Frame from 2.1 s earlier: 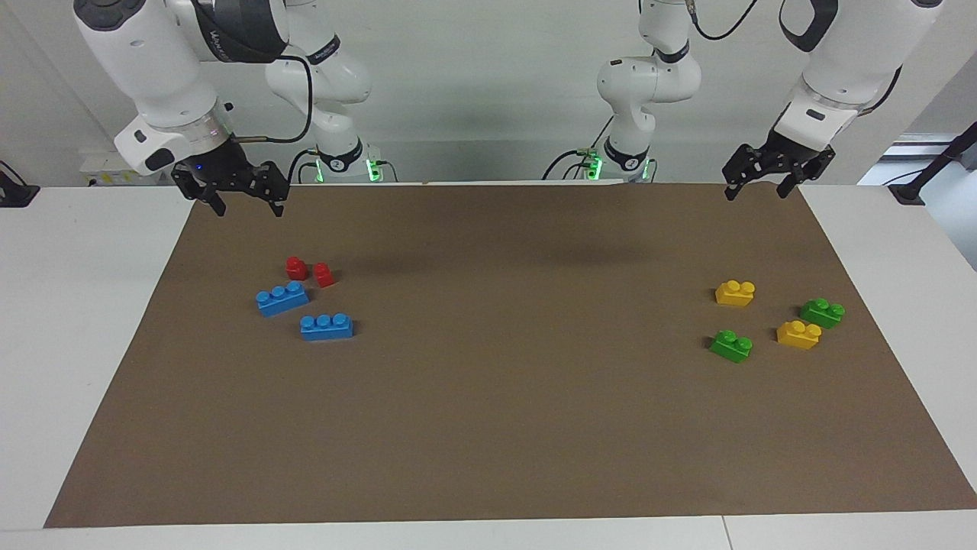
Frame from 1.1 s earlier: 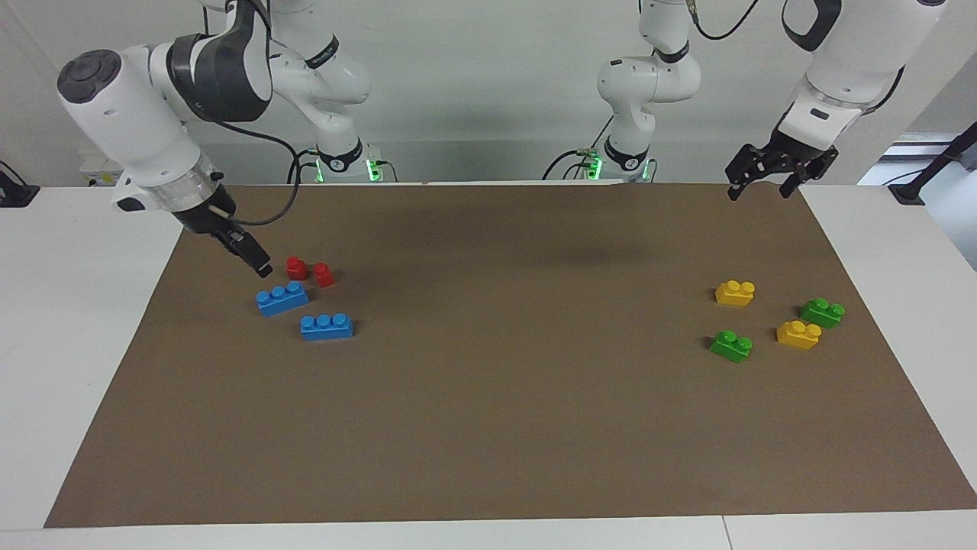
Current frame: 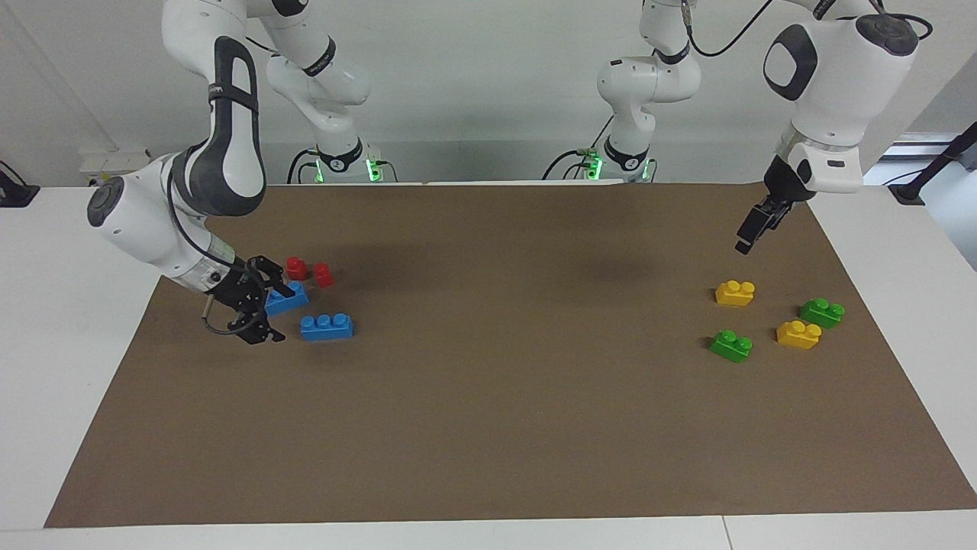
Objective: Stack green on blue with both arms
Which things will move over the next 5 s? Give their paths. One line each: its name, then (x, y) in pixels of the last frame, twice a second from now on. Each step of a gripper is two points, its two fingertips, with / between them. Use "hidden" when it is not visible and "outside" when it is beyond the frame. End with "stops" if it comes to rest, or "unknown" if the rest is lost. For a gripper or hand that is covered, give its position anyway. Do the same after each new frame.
blue brick: (327, 327) (327, 327) (327, 327) (327, 327) (327, 327) (325, 326) (371, 318) (499, 296) (530, 295) stops
green brick: (731, 347) (731, 347) (731, 347) (731, 347) (731, 347) (731, 347) (728, 350) (718, 344) (686, 300) (613, 286) (563, 280)
robot's left gripper: (745, 250)/(771, 227) (745, 288)/(760, 259) (748, 319)/(757, 287) (734, 340)/(741, 307) (749, 360)/(752, 326) (743, 368)/(747, 334) (742, 361)/(743, 349) (731, 356)/(732, 344) (701, 312)/(699, 298) (621, 297)/(618, 283) (579, 289)/(574, 276)
robot's right gripper: (292, 298)/(282, 339) (298, 301)/(292, 341) (306, 310)/(297, 349) (308, 314)/(301, 348) (309, 319)/(304, 345) (307, 326)/(305, 340) (349, 316)/(349, 331) (474, 295)/(475, 309) (511, 294)/(512, 306) stops

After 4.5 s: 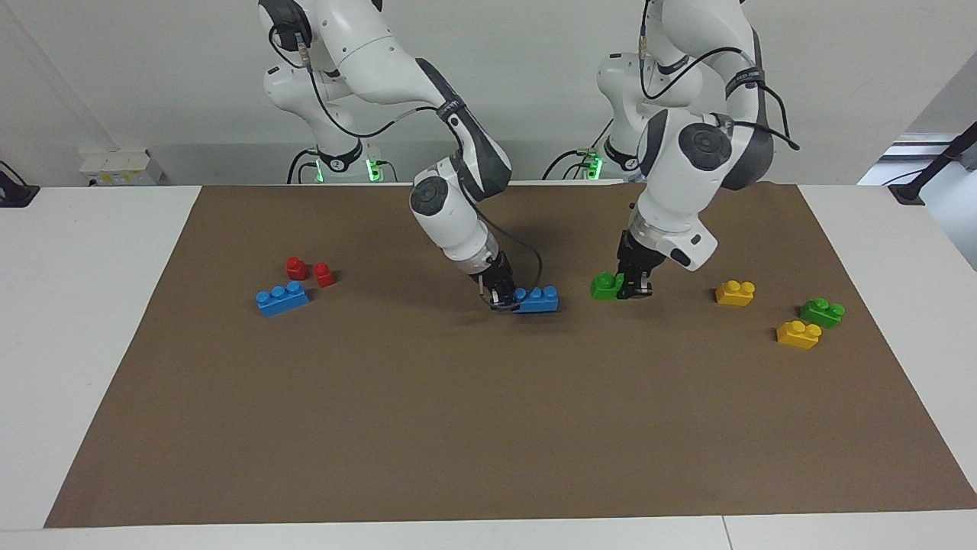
green brick: (609, 286) (561, 280) (548, 280) (541, 281) (538, 282) (537, 287) (536, 293) stops
robot's left gripper: (617, 297)/(614, 283) (577, 288)/(572, 276) (559, 288)/(554, 276) (551, 288)/(547, 276) (551, 291)/(546, 280) (552, 296)/(548, 285) (553, 301)/(549, 289) (575, 310)/(566, 280) (635, 308)/(629, 276) (701, 308)/(707, 276) (745, 266)/(775, 243)
robot's right gripper: (517, 296)/(517, 309) (513, 296)/(513, 309) (513, 298)/(513, 310) (513, 298)/(513, 310) (513, 298)/(513, 310) (513, 298)/(513, 311) (512, 298)/(512, 311) (495, 299)/(492, 328) (443, 296)/(442, 335) (330, 265)/(359, 287) (239, 225)/(287, 224)

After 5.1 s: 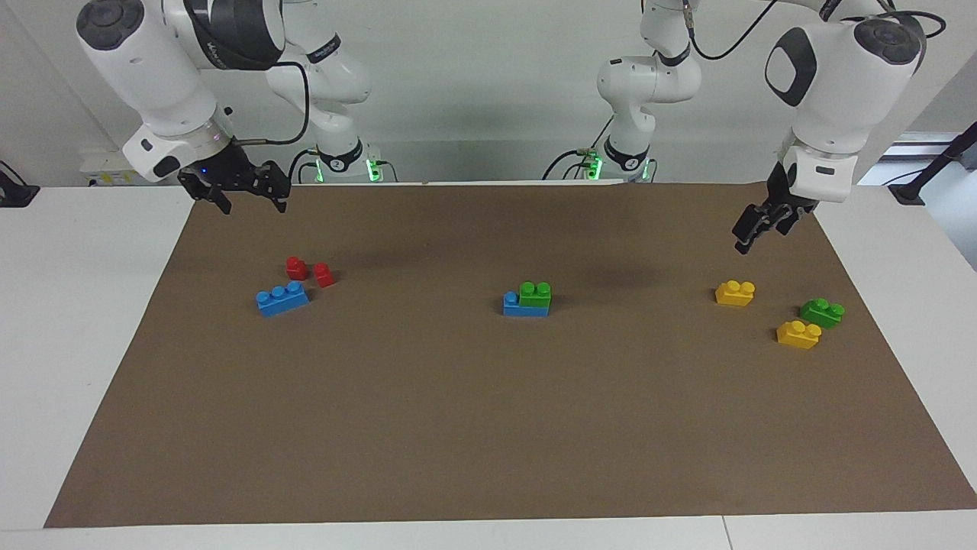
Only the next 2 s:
robot's left gripper: (745, 250)/(782, 232) (734, 204)/(782, 198) stops
robot's right gripper: (231, 211)/(282, 210) (216, 201)/(270, 200) (210, 202)/(264, 202) (206, 204)/(261, 204) (202, 211)/(257, 212)

